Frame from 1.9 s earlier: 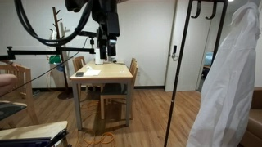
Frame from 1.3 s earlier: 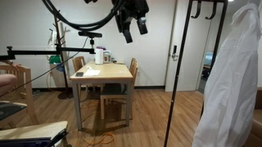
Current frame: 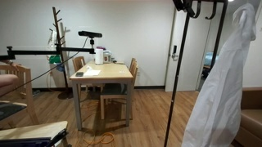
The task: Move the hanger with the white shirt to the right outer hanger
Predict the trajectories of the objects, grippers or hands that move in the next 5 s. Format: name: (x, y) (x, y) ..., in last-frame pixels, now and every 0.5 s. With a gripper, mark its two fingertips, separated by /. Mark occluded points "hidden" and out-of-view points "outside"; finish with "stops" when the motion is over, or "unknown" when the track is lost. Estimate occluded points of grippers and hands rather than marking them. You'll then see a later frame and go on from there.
white shirt on hanger: (222, 88) (221, 88) (219, 88) (218, 88) (220, 88) (217, 86) (219, 85) (224, 80) (225, 75) (220, 76) (224, 81)
gripper: outside/(195, 15) outside/(206, 14) (255, 3)/(221, 17) (249, 16)/(217, 25) (248, 20)/(227, 25) (240, 23)/(235, 24) (239, 15)/(235, 16) (244, 8)/(240, 9) (242, 11)/(238, 11) outside outside

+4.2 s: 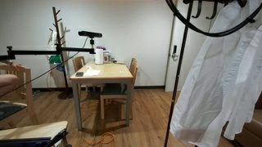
white shirt on hanger: (223, 75) (220, 77) (228, 84) (232, 83) (222, 83) (224, 84) (234, 84) (221, 84) (222, 85) (233, 85) (221, 84)
gripper: (243, 6)/(240, 7) outside outside outside outside/(222, 8) outside/(215, 4) outside/(215, 11) (245, 10)/(216, 19) (247, 19)/(218, 25) (242, 23)/(224, 27) (235, 25)/(232, 25)

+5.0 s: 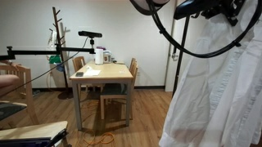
white shirt on hanger: (221, 84) (219, 77) (223, 74) (217, 74) (205, 71) (209, 68) (209, 67) (194, 70) (178, 81) (162, 92) (148, 98)
gripper: (235, 25)/(232, 25) (243, 7)/(240, 7) outside outside (235, 1)/(232, 1) outside outside outside (205, 13)/(203, 13) (173, 42)/(172, 42) (168, 45)/(166, 45)

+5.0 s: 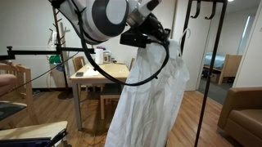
white shirt on hanger: (148, 98) (132, 91) (126, 81) (140, 75) (148, 76) (155, 77) (161, 77) (160, 76) (160, 75) (159, 78) (162, 81)
gripper: (168, 45)/(166, 45) (137, 48)/(136, 48) (141, 31)/(140, 31) (149, 22)/(148, 22) (160, 23)/(159, 23) (170, 20)/(169, 20) (174, 29)/(172, 29) (172, 31)/(171, 31) (172, 26)/(171, 26) (170, 31)/(169, 31) (171, 33)/(170, 33)

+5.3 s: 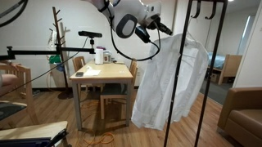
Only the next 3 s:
white shirt on hanger: (169, 82) (186, 83) (180, 83) (177, 84) stops
gripper: (170, 34)/(167, 32) (170, 35)/(162, 31) (173, 48)/(160, 42) (171, 49)/(159, 43) (167, 64)/(154, 59) (157, 83)/(144, 79) (136, 79)/(129, 74)

